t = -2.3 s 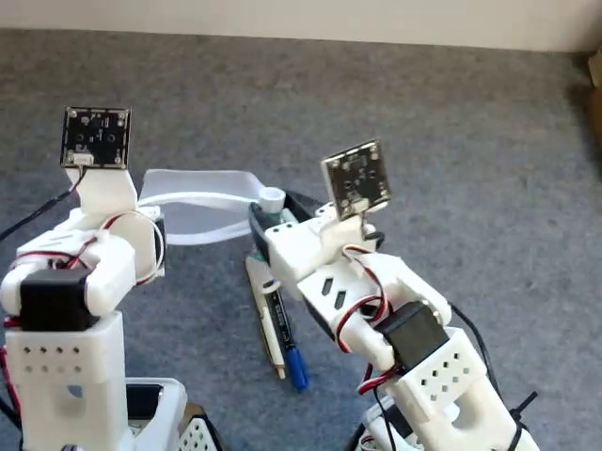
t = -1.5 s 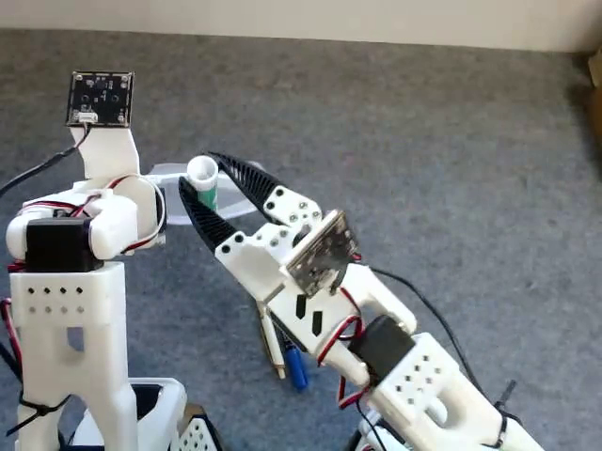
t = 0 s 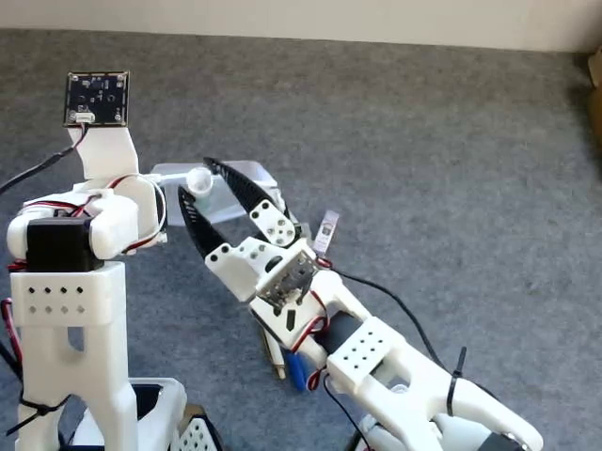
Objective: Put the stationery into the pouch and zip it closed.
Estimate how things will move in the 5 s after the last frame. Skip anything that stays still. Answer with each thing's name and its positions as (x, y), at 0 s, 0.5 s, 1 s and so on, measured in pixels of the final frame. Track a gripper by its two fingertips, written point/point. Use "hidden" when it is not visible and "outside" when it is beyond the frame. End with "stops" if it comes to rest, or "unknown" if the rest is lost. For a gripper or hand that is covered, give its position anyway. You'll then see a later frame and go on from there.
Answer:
translucent zip pouch: (214, 194) (214, 193) (213, 192) (207, 196) (184, 200) (181, 201) (177, 203) stops
lilac eraser: (325, 232) hidden hidden hidden hidden hidden (325, 232) (325, 232) (323, 233) (315, 236) (307, 241)
coiled white cable: (287, 235) (284, 235) (282, 236) (277, 240) (262, 243) stops
left gripper: (144, 196)/(151, 196) (144, 196)/(152, 196) (145, 196)/(153, 196) (141, 201)/(148, 201) (119, 209)/(127, 208) (117, 213)/(124, 212) (114, 217)/(121, 216) stops
right gripper: (180, 186)/(205, 158) (216, 183)/(249, 155) (254, 179)/(295, 153) (295, 176)/(336, 161) (303, 200)/(342, 192) (306, 208)/(344, 201) (306, 216)/(344, 211) (305, 222)/(342, 220) (306, 224)/(336, 223) (303, 224)/(326, 225) (294, 227)/(317, 225)

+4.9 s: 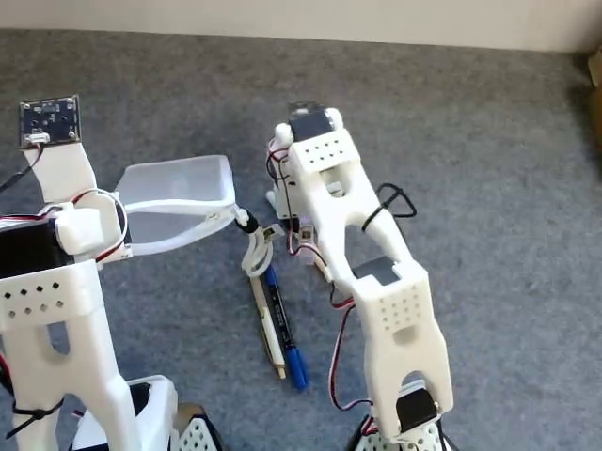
lilac eraser: (307, 240) (309, 248) (300, 273) hidden (278, 242) (262, 230) (246, 218) (223, 223) (199, 228) (178, 223) (168, 221)
right gripper: (294, 225)/(317, 225) (293, 233)/(317, 228) (282, 255)/(306, 249) (271, 244)/(295, 236) (260, 227)/(286, 218) (245, 218)/(270, 207) (229, 209)/(254, 196) (205, 217)/(228, 202) (181, 225)/(201, 207) (160, 221)/(179, 202) (149, 218)/(167, 199)

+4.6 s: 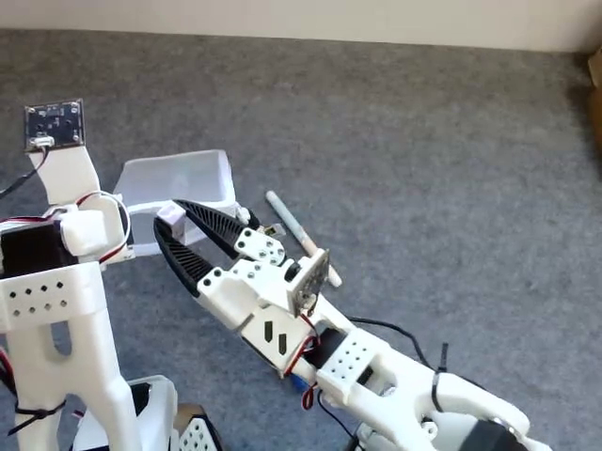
lilac eraser: (174, 221) (167, 221) (168, 224) (167, 226) (166, 228) (167, 231) (178, 233) (186, 235) hidden hidden hidden
right gripper: (156, 218)/(175, 200) (148, 218)/(165, 199) (150, 222)/(166, 204) (154, 222)/(167, 210) (158, 223)/(168, 215) (163, 224)/(169, 220) (168, 223)/(174, 219) (178, 222)/(184, 218) (206, 220)/(217, 213) (235, 218)/(250, 209) (259, 218)/(280, 206)

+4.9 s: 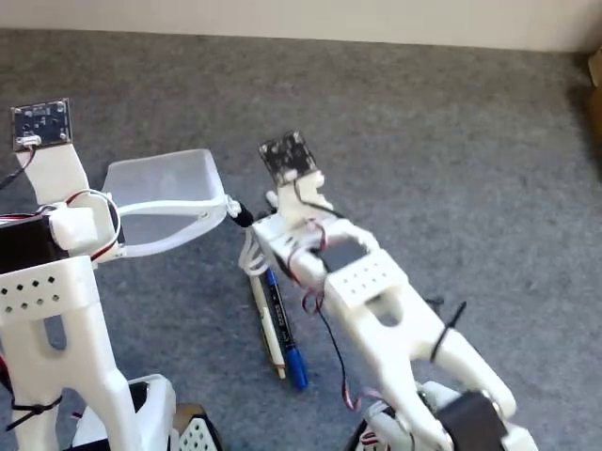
translucent zip pouch: (165, 202) (165, 202) (165, 203) (165, 203) (165, 203) (165, 203) (165, 202) (165, 202) (169, 203) (173, 203) (177, 204)
pastel blue and pink pen: (304, 239) (304, 239) hidden hidden (300, 244) (303, 244) (308, 244) (313, 243) (305, 243) (297, 242) (287, 239)
white ballpoint pen: (265, 318) (265, 318) (259, 318) (248, 323) stops
left gripper: (105, 222)/(113, 221) (105, 222)/(113, 221) (105, 222)/(113, 221) (105, 222)/(113, 221) (106, 222)/(114, 221) (106, 222)/(114, 221) (106, 222)/(113, 221) (105, 222)/(113, 221) (111, 221)/(118, 220) (116, 220)/(124, 219) (120, 220)/(128, 219)
right gripper: (258, 216)/(277, 205) (265, 226)/(296, 211) (265, 237)/(305, 221) (266, 237)/(305, 221) (276, 231)/(302, 221) (284, 230)/(303, 222) (289, 232)/(308, 223) (293, 233)/(313, 225) (285, 233)/(307, 225) (277, 234)/(300, 225) (269, 231)/(292, 222)

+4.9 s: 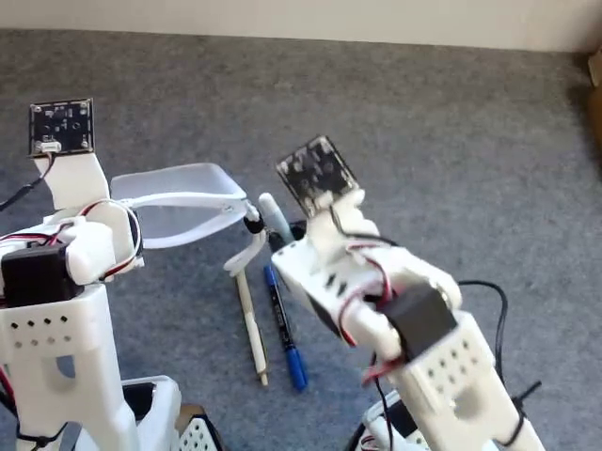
pastel blue and pink pen: (291, 241) (273, 227) (255, 213) (237, 200) (220, 191) (214, 199) (204, 219) (193, 225) (188, 223) stops
coiled white cable: (247, 243) (247, 243) (247, 243) (248, 243) (250, 242) hidden (262, 247) (264, 249) hidden hidden (263, 257)
right gripper: (271, 234)/(294, 225) (259, 217)/(282, 209) (247, 201)/(271, 194) (231, 189)/(255, 183) (209, 184)/(234, 177) (201, 192)/(220, 183) (192, 216)/(203, 205) (184, 235)/(198, 212) (189, 239)/(202, 215) (197, 238)/(206, 225) (217, 238)/(239, 216)

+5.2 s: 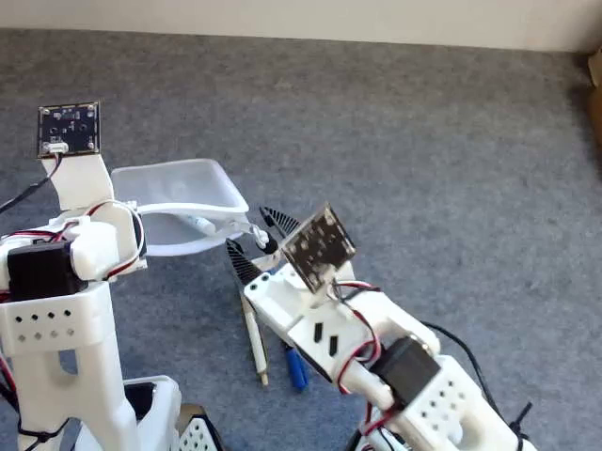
translucent zip pouch: (177, 207) (177, 207) (167, 202) (167, 201) (150, 203) (129, 205) (129, 205) (129, 205) (129, 206) (144, 199) (160, 194)
blue and black marker: (285, 328) (285, 328) (285, 328) (285, 328) (285, 328) (285, 328) (285, 328) (285, 328) (296, 326) (298, 322) (304, 313)
coiled white cable: (263, 257) hidden hidden (261, 234) (252, 241) (233, 238) (231, 238) (230, 238) (230, 238) (239, 231) (247, 231)
left gripper: (124, 223)/(132, 222) (124, 224)/(132, 223) (122, 223)/(130, 222) (121, 223)/(129, 222) (100, 224)/(107, 222) (76, 225)/(84, 223) (76, 225)/(84, 223) (76, 225)/(84, 223) (77, 226)/(85, 224) (99, 219)/(107, 217) (116, 215)/(124, 213)
right gripper: (228, 240)/(261, 208) (198, 241)/(233, 216) (206, 220)/(218, 211) (230, 224)/(237, 221) (259, 228)/(266, 224) (263, 262)/(286, 251) (263, 284)/(289, 270) (264, 290)/(286, 281) (271, 291)/(285, 284) (272, 286)/(286, 278) (275, 266)/(290, 258)

